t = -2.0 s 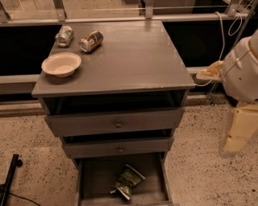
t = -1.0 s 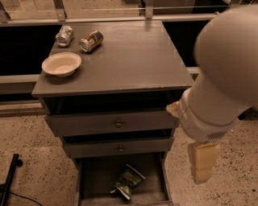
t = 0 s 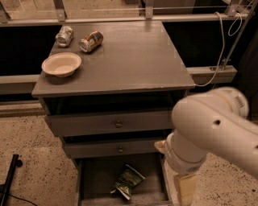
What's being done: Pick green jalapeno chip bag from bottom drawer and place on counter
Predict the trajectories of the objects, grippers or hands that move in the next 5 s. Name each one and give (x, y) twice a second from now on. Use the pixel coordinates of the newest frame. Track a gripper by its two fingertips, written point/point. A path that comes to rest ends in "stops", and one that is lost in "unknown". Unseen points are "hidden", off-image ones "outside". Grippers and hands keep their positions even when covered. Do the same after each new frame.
robot gripper: (154, 144)/(185, 204) (146, 154)/(175, 204) (144, 151)/(171, 204) (132, 138)/(149, 192) (121, 127)/(126, 179) (116, 142)/(124, 189) (119, 148)/(127, 194) (126, 157)/(128, 200) (127, 165)/(129, 204) (128, 167)/(127, 204) (127, 170)/(126, 204)

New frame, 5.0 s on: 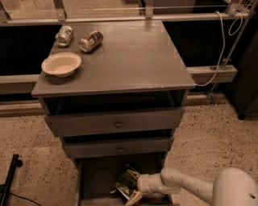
green jalapeno chip bag: (128, 181) (127, 181) (127, 181) (126, 179) (125, 178) (129, 167) (136, 154) (135, 151) (140, 138) (146, 117) (149, 86)
robot gripper: (127, 170)/(126, 204) (123, 178)/(121, 201) (119, 187)/(119, 193) (120, 180)/(121, 184) (122, 173)/(122, 175) (129, 161)/(129, 164) (135, 148)/(136, 150) (136, 144)/(136, 147) (142, 129)/(143, 132) (149, 104)/(150, 109) (151, 69)/(153, 73)

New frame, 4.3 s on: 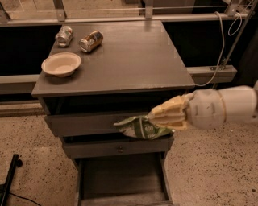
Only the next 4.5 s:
green jalapeno chip bag: (144, 127) (148, 96) (152, 66) (144, 40) (124, 40) (108, 46) (101, 48) (110, 61) (112, 65) (112, 70)
robot gripper: (148, 116)/(150, 121) (150, 81)/(152, 85) (153, 45)/(155, 50) (144, 17)/(146, 22) (121, 18)/(123, 22) (104, 25)/(105, 30) (98, 28)/(99, 32) (100, 7)/(109, 53) (101, 0)/(112, 60) (114, 2)/(136, 59)

